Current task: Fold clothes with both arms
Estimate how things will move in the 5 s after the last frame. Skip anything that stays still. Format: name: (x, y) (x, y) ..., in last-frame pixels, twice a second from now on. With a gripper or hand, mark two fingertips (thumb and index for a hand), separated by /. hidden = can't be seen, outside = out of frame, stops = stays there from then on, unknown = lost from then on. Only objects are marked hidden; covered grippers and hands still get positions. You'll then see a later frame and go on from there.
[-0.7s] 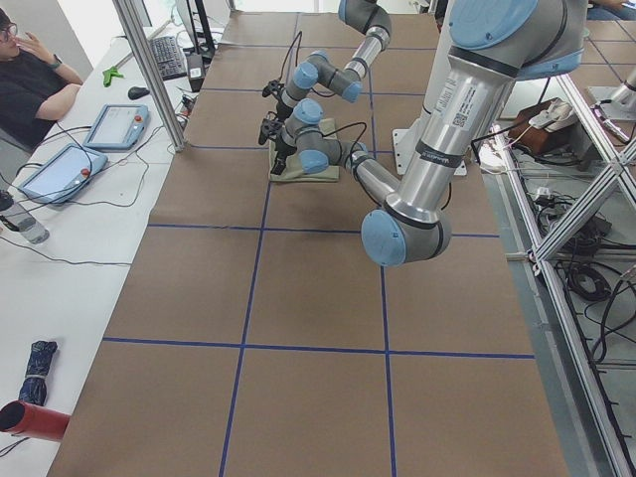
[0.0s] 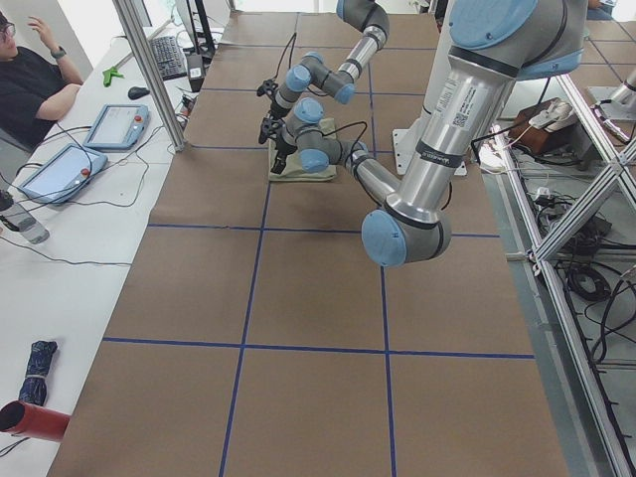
human hand with wristwatch: (29, 26)/(30, 17) (30, 30)/(29, 20) (32, 34)/(28, 24) (32, 38)/(27, 27) (30, 39)/(26, 26) (26, 41)/(22, 28) (20, 44)/(16, 32) (14, 48)/(10, 36) stops
robot's left gripper: (273, 171)/(277, 151) (274, 173)/(278, 152) (275, 172)/(279, 152) (275, 174)/(282, 154) (248, 206)/(266, 189) (250, 281)/(269, 255) (276, 329)/(288, 296) (300, 332)/(308, 297) (301, 334)/(308, 300) (295, 338)/(303, 303) (292, 334)/(301, 300)
robot's right gripper: (269, 128)/(269, 128) (266, 126)/(267, 126) (258, 120)/(265, 111) (258, 88)/(262, 76) (271, 40)/(269, 29) (302, 14)/(297, 5) (326, 11)/(324, 3) stops

